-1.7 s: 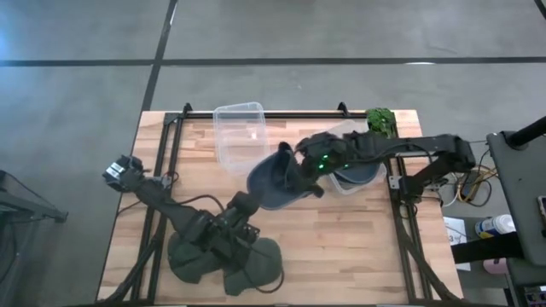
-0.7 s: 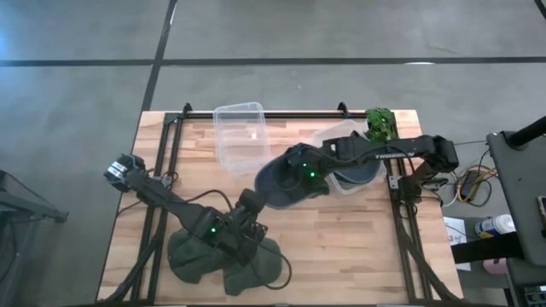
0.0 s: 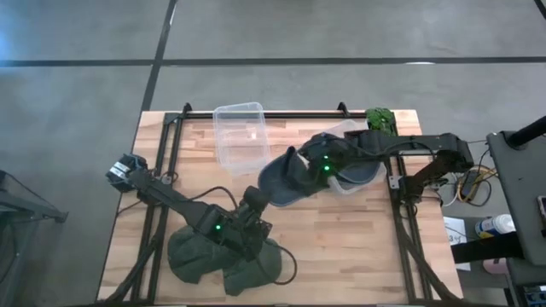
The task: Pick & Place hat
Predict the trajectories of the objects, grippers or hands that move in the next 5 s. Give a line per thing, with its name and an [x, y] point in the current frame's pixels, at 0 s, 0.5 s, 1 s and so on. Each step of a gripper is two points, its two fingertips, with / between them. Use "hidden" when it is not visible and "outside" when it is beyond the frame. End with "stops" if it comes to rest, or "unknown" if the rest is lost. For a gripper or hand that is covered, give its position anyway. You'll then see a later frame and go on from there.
blue cap: [288, 177] [290, 177] [291, 176] [290, 162] [288, 144] [286, 130] [286, 130] [286, 130] [299, 133] [321, 140] [344, 146]
robot's left gripper: [270, 190]/[270, 191] [272, 189]/[272, 189] [276, 188]/[275, 188] [274, 183]/[274, 183] [269, 148]/[269, 148] [272, 146]/[272, 146] [274, 144]/[274, 144] [273, 143]/[273, 143] [275, 145]/[274, 146] [274, 159]/[274, 162] [287, 192]/[287, 197]
robot's right gripper: [293, 186]/[297, 183] [314, 163]/[318, 160] [299, 187]/[302, 184] [325, 158]/[328, 156] [320, 156]/[325, 160] [308, 145]/[313, 153] [293, 141]/[298, 149] [289, 145]/[292, 149] [295, 146]/[295, 146] [333, 146]/[333, 146] [370, 164]/[370, 164]

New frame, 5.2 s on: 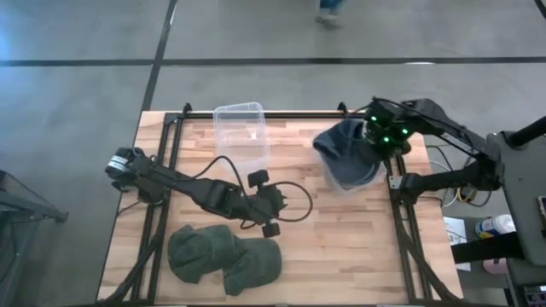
blue cap: [346, 149] [344, 149] [346, 156] [344, 159] stops
dark green cap: [202, 252] [202, 252] [202, 252] [202, 252] [202, 252] [204, 253] [205, 254] [206, 255] [239, 246] [239, 246] [235, 248]
dark green cap: [252, 264] [252, 264] [252, 264] [252, 264] [252, 264] [252, 264] [252, 264] [253, 264] [284, 261] stops
robot's left gripper: [286, 198]/[288, 204] [281, 209]/[283, 214] [279, 204]/[281, 209] [274, 194]/[276, 199] [274, 192]/[276, 197] [240, 197]/[240, 202] [206, 223]/[206, 228] [195, 258]/[195, 262] [234, 247]/[235, 251] [226, 249]/[228, 253] [232, 248]/[234, 252]
robot's right gripper: [368, 163]/[368, 163] [364, 156]/[364, 156] [364, 164]/[364, 164] [359, 167]/[362, 167] [358, 163]/[364, 163] [362, 162]/[367, 162] [319, 214]/[321, 212] [293, 232]/[296, 230] [270, 230]/[274, 228] [266, 239]/[270, 237] [252, 242]/[255, 240]

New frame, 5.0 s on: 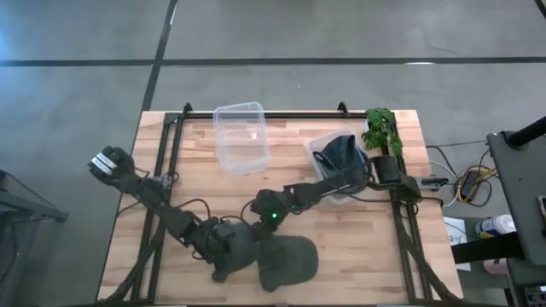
dark green cap: [235, 248] [244, 237] [256, 197] [261, 185] [262, 203] [261, 207] [255, 186] [252, 147] [248, 142] [257, 143] [260, 145]
clear plastic bin: [241, 138] [241, 138] [241, 138] [241, 138] [241, 138] [241, 138] [241, 138] [241, 138] [241, 138] [251, 133] [253, 131]
robot's left gripper: [232, 248]/[234, 252] [240, 242]/[241, 246] [223, 217]/[224, 221] [205, 160]/[207, 163] [238, 171]/[240, 174] [266, 191]/[268, 195] [244, 169]/[246, 174] [197, 132]/[200, 136] [196, 133]/[199, 137] [203, 148]/[207, 151] [212, 163]/[216, 166]
robot's right gripper: [252, 242]/[255, 240] [244, 242]/[245, 239] [267, 188]/[267, 188] [286, 189]/[286, 189] [281, 206]/[281, 206] [276, 211]/[276, 211] [268, 190]/[268, 190] [260, 151]/[260, 151] [253, 146]/[253, 146] [262, 144]/[262, 144] [264, 149]/[264, 147]

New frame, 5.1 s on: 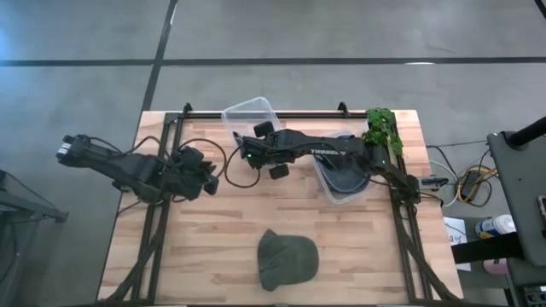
robot's left gripper: [213, 163]/[216, 165] [212, 161]/[215, 164] [212, 161]/[215, 164] [212, 162]/[215, 164] [212, 160]/[215, 163] [215, 171]/[217, 175] [245, 210]/[245, 214] [263, 236]/[262, 240] [265, 244]/[264, 249] [263, 253]/[262, 257] [266, 254]/[266, 258]
robot's right gripper: [267, 150]/[266, 147] [270, 151]/[267, 142] [250, 159]/[253, 150] [252, 156]/[252, 156] [262, 156]/[262, 154] [272, 165]/[271, 156] [288, 217]/[290, 209] [321, 266]/[324, 260] [320, 268]/[324, 266] [312, 262]/[319, 259] [297, 259]/[300, 256]

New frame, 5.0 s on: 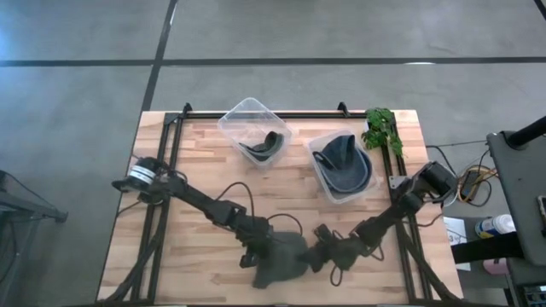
dark green cap: [280, 258] [275, 234] [262, 182] [253, 194] [250, 205] [247, 197] [252, 172] [261, 132] [263, 129] [263, 136] [264, 139]
robot's left gripper: [266, 254]/[266, 258] [257, 223]/[256, 228] [218, 166]/[219, 170] [205, 170]/[207, 175] [249, 195]/[250, 199] [256, 196]/[257, 200] [234, 162]/[236, 166] [213, 138]/[216, 143] [217, 144]/[219, 148] stops
robot's right gripper: [297, 259]/[300, 256] [298, 242]/[298, 242] [291, 193]/[291, 193] [286, 198]/[286, 198] [273, 205]/[273, 205] [267, 196]/[267, 196] [271, 179]/[271, 179] [273, 140]/[273, 140] [279, 140]/[279, 140] [281, 145]/[281, 145] [283, 139]/[280, 130]

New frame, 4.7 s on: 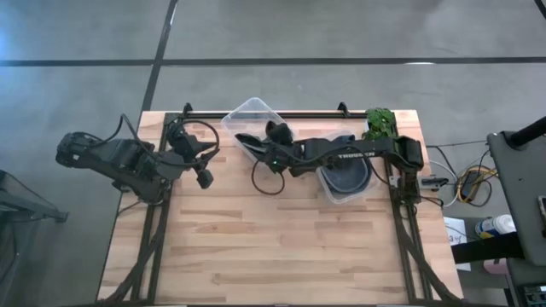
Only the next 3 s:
robot's left gripper: [217, 144]/[219, 148] [217, 145]/[220, 150] [226, 164]/[228, 169] [203, 155]/[205, 158] [196, 178]/[194, 182] [196, 179]/[194, 183] [204, 185]/[202, 189]
robot's right gripper: [282, 146]/[280, 142] [284, 142]/[282, 132] [289, 172]/[290, 161] [328, 188]/[331, 178] [350, 186]/[347, 176] [368, 180]/[363, 171] [366, 182]/[362, 172]

